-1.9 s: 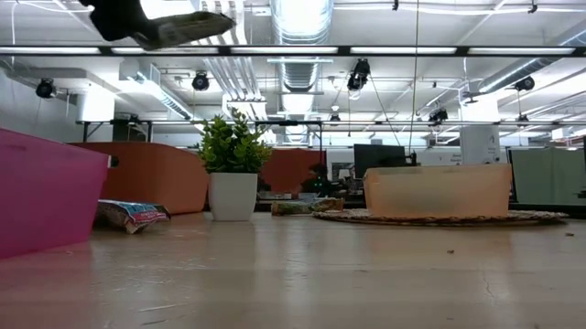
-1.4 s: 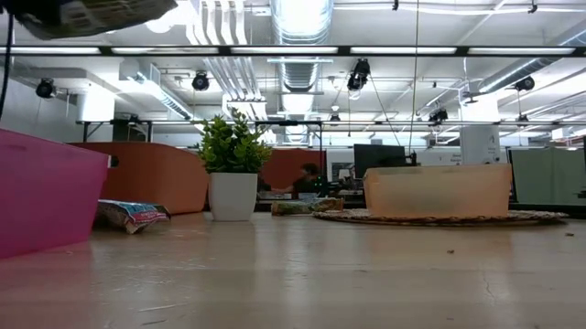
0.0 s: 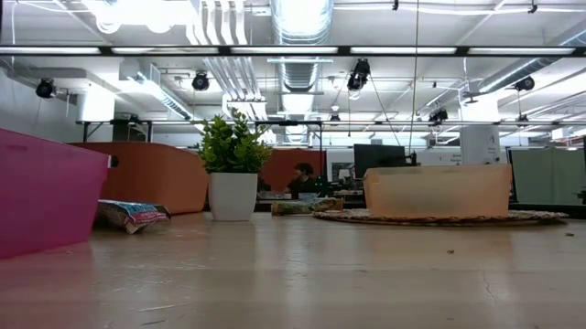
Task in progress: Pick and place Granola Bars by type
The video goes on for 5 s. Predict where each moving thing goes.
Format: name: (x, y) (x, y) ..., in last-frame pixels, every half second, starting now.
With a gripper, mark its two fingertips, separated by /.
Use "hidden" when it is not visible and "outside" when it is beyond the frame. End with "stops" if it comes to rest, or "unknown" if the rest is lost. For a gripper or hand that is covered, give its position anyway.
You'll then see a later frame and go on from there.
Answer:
blue and pink granola bar: (126, 216) (126, 216) (126, 216) (126, 216) (126, 216) (127, 214) (132, 206) (146, 164) (171, 71) hidden hidden
robot's left gripper: outside outside outside (112, 132)/(84, 125) (125, 165)/(93, 164) (124, 197)/(89, 197) (113, 218)/(98, 218) (127, 178)/(126, 178) (165, 85)/(165, 85) outside outside

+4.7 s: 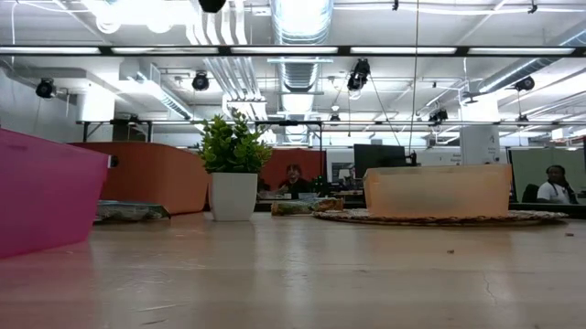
blue and pink granola bar: hidden hidden hidden hidden hidden hidden hidden hidden hidden (417, 168) (423, 196)
robot's right gripper: outside outside outside outside outside outside outside outside (385, 81)/(385, 81) (419, 171)/(419, 171) (422, 198)/(422, 198)

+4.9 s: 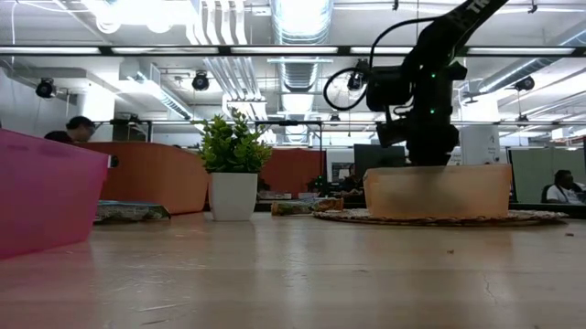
green and red granola bar: (124, 212) (124, 212) (124, 212) (124, 212) (124, 212) (124, 212) (123, 212) (122, 213) (118, 211) (127, 198) (155, 136)
robot's left gripper: outside outside outside (179, 46)/(181, 30) (171, 95)/(174, 82) (140, 142)/(148, 131) (115, 171)/(123, 164) (117, 191)/(124, 188) (112, 214)/(119, 215) (125, 204)/(126, 204) (167, 138)/(167, 138)
robot's right gripper: (424, 198)/(424, 198) (407, 180)/(408, 181) (375, 128)/(377, 136) (338, 16)/(338, 33) outside outside stops

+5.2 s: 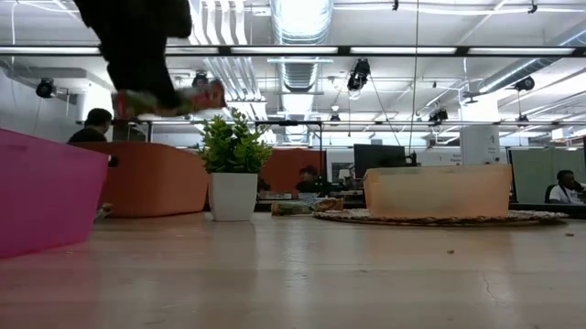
green and red granola bar: (169, 101) (196, 0) hidden hidden hidden hidden hidden hidden hidden hidden (430, 141)
robot's left gripper: (175, 99)/(175, 99) outside outside outside outside outside outside outside outside outside outside
robot's right gripper: outside outside outside outside outside outside outside outside outside (392, 68)/(392, 69) (405, 126)/(404, 126)

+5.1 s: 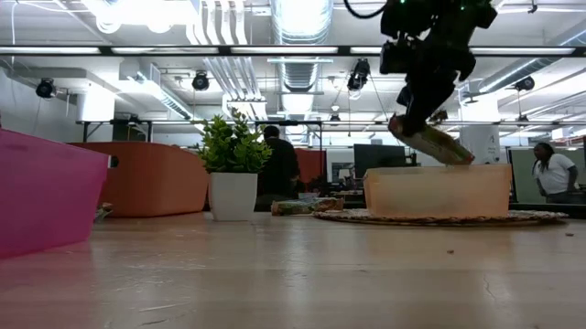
green and red granola bar: (430, 141) (429, 174) (428, 202) stops
robot's left gripper: outside outside outside outside outside outside outside (300, 73)/(305, 62) (320, 80)/(325, 72) (310, 88)/(314, 80) (309, 95)/(312, 93)
robot's right gripper: (405, 134)/(405, 134) (398, 176)/(398, 176) (402, 195)/(399, 195) (380, 116)/(374, 127) outside/(394, 23) outside/(428, 26) (447, 53)/(438, 74) (453, 90)/(444, 110) (455, 101)/(446, 119) (456, 112)/(448, 128) (456, 111)/(448, 128)

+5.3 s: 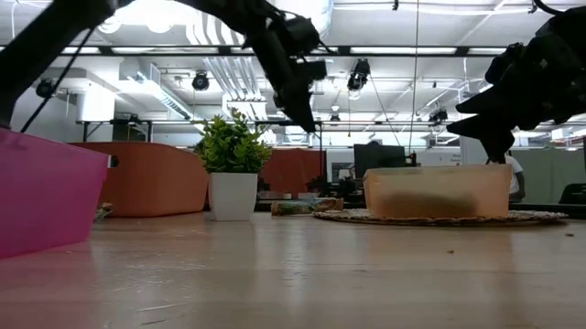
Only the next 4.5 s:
green and orange granola bar: (307, 207) (307, 207) (307, 207) (306, 207) (305, 190) (305, 162) (273, 133) (212, 140) (181, 141) hidden
robot's left gripper: (307, 130)/(310, 129) (309, 168)/(311, 167) (293, 196)/(294, 196) (294, 203)/(295, 204) (291, 204)/(291, 204) (292, 161)/(292, 161) (258, 134)/(258, 134) (202, 139)/(202, 139) (163, 140)/(163, 140) (135, 164)/(135, 164)

